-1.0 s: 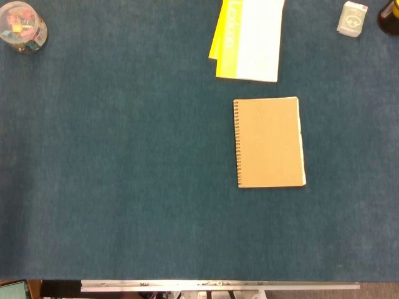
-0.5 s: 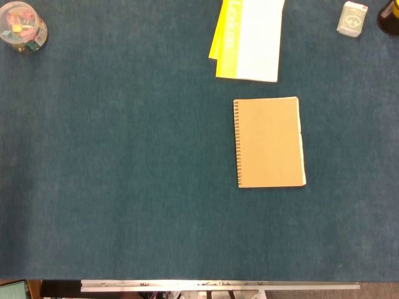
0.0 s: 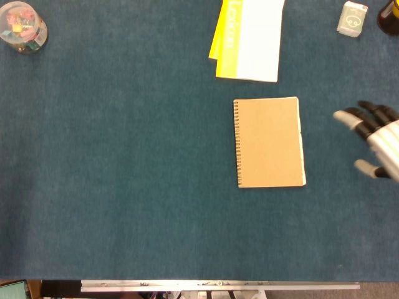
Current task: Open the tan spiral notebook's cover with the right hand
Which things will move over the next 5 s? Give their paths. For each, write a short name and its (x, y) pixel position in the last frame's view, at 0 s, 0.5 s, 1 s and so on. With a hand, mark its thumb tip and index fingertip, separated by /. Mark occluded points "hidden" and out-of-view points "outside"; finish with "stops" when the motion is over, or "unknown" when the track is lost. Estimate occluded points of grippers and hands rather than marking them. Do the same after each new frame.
tan spiral notebook: (269, 142) (269, 142) (269, 142) (269, 142) (266, 142) (262, 141) (252, 139) (245, 141) (242, 140) (246, 138) (269, 136)
right robot hand: (356, 163)/(335, 115) (325, 164)/(293, 123) (311, 152)/(279, 112) (305, 149)/(273, 109) (299, 146)/(268, 108) (293, 145)/(263, 106) (281, 137)/(254, 102) (274, 143)/(248, 116) (264, 133)/(258, 127) (256, 126)/(251, 124) (255, 121)/(251, 120)

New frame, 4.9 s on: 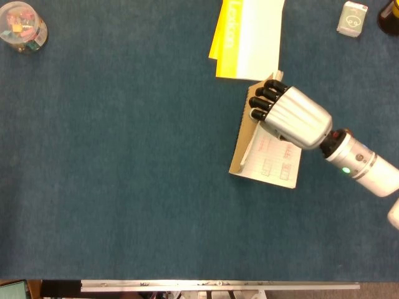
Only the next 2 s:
tan spiral notebook: (270, 136) (267, 137) (253, 135) (240, 133) (236, 136)
right robot hand: (258, 121)/(254, 120) (241, 121)/(236, 121) (215, 119)/(211, 118) (196, 116)/(183, 110) (192, 117)/(163, 97)

